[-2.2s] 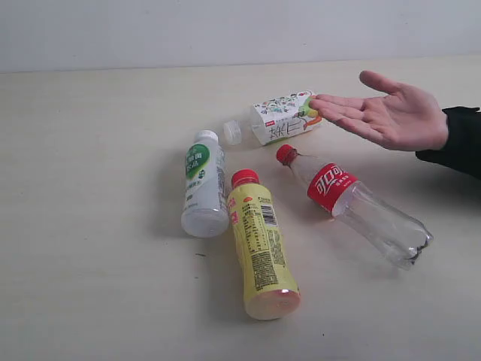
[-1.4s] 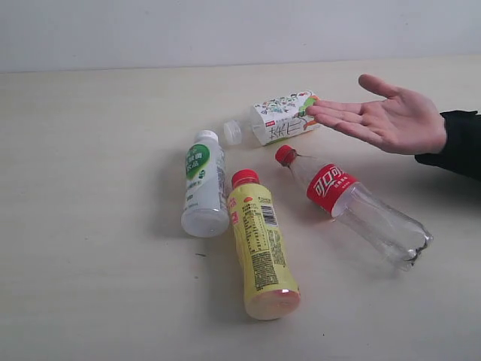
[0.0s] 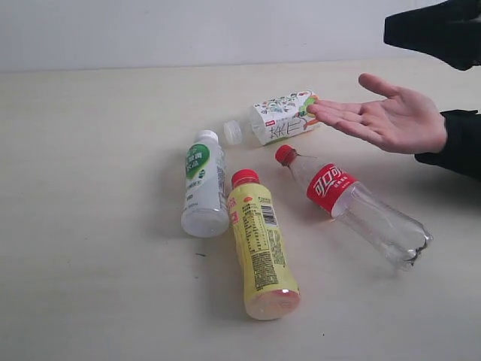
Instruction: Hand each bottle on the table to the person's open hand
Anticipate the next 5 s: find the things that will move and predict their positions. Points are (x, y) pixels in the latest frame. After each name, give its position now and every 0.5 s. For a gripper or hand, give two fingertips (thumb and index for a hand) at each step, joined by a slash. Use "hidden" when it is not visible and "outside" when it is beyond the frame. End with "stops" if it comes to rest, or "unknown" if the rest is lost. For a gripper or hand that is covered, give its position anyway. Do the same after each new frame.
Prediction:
clear cola bottle with red label: (358, 208) (358, 208) (358, 208) (358, 208) (358, 208) (358, 208) (358, 208) (357, 208) (355, 209) (359, 213) (381, 186)
person's hand: (362, 78)/(316, 102) (361, 77)/(315, 100) (360, 77)/(315, 99) (360, 76)/(315, 96) (360, 72)/(316, 89) stops
robot's right gripper: (382, 30)/(382, 30) outside outside (432, 166)/(433, 165) (387, 197)/(412, 180) (343, 219)/(370, 179) (356, 233)/(388, 190) (353, 248)/(383, 207) (352, 254)/(381, 216) (358, 243)/(377, 221) (381, 226)/(405, 204)

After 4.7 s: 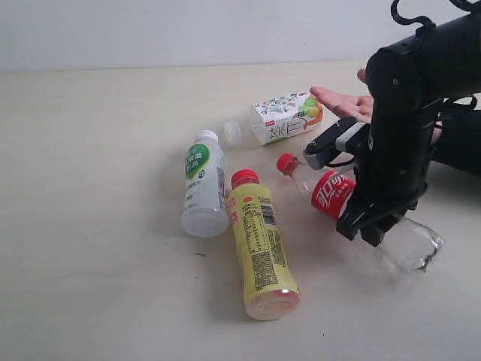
clear cola bottle with red label: (363, 214) (394, 168) (431, 121) (423, 97) (403, 96) (400, 100) (395, 103) stops
person's hand: (360, 74)/(316, 89) (360, 74)/(316, 88) (360, 74)/(317, 87) (361, 74)/(318, 86) (362, 74)/(318, 86) (364, 75)/(322, 86) (366, 75)/(327, 82) stops
robot's right gripper: (366, 247)/(387, 225) (395, 205)/(422, 182) (463, 116)/outside (407, 133)/(442, 118) (393, 121)/(426, 107) (388, 132)/(420, 119) (377, 135)/(430, 114) (373, 131)/(426, 110) (373, 113)/(427, 92) (411, 30)/(463, 13) outside

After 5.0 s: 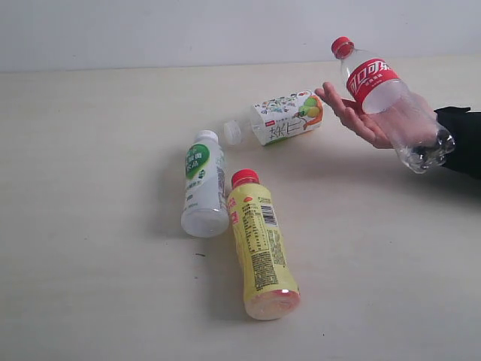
clear cola bottle with red label: (395, 106) (395, 106) (422, 81) hidden hidden hidden hidden hidden hidden hidden hidden
person's hand: (366, 75)/(325, 84) (367, 75)/(326, 84) (400, 23)/(361, 47) outside outside outside outside outside outside (467, 2)/(454, 15) (408, 47)/(373, 73)

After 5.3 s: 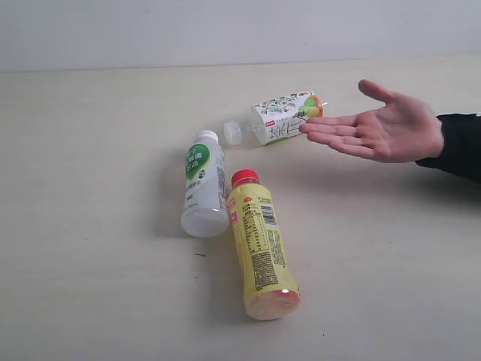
yellow bottle with red cap: (262, 246) (262, 246) (262, 246) (262, 246) (262, 246) (265, 247) (269, 244) (274, 242) (277, 244) (278, 237) (278, 200)
white bottle with green label: (204, 186) (204, 186) (204, 186) (204, 186) (204, 186) (204, 186) (203, 186) (193, 184) (159, 179) (158, 178) (179, 183)
robot's right gripper: outside (424, 72)/(431, 71) (275, 212)/(295, 203) (234, 206)/(283, 185) (235, 250)/(288, 227) (233, 264)/(285, 242) (241, 260)/(293, 239) (247, 258)/(289, 242) (250, 261)/(293, 245) (250, 261)/(293, 245) (248, 240)/(292, 224)

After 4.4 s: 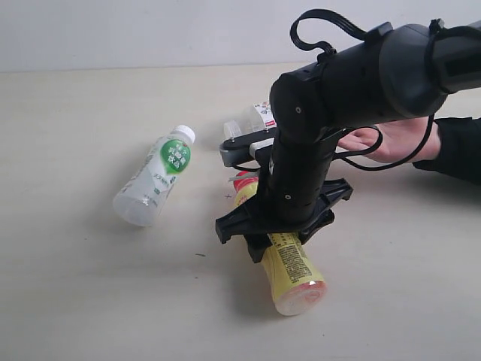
yellow bottle with red cap: (277, 244) (278, 207) (314, 163) (402, 109) (435, 128) (403, 140) (399, 141) (395, 141) hidden hidden hidden
white bottle with green label: (154, 178) (175, 182) (190, 185) (194, 186) (184, 184) (178, 183) (189, 185) (193, 186) (190, 185) (185, 184) (181, 183)
person's hand: (364, 90)/(310, 119) (362, 92)/(310, 119) (360, 93)/(310, 120) (359, 94)/(310, 120) (361, 102)/(317, 119) (373, 104)/(335, 113) (378, 103)/(345, 106) (379, 103)/(345, 105) (408, 73)/(381, 77) (457, 23)/(442, 32) outside
robot's right gripper: (250, 261)/(293, 245) (250, 253)/(293, 237) (268, 161)/(318, 142) (369, 115)/(426, 100) (413, 149)/(462, 136) (374, 152)/(418, 144) (368, 153)/(420, 144) (369, 119)/(423, 108) (456, 56)/(466, 53) outside outside

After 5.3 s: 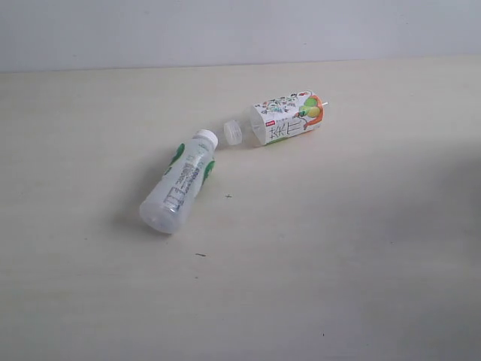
person's hand: outside outside outside outside (401, 42)/(343, 80) (358, 96)/(305, 126) (360, 92)/(310, 115) (359, 93)/(311, 115) (360, 93)/(313, 113) (361, 92)/(315, 111) (361, 91)/(317, 108)
robot's left gripper: outside outside outside outside outside outside outside outside outside outside/(13, 143) (103, 127)/(157, 139)

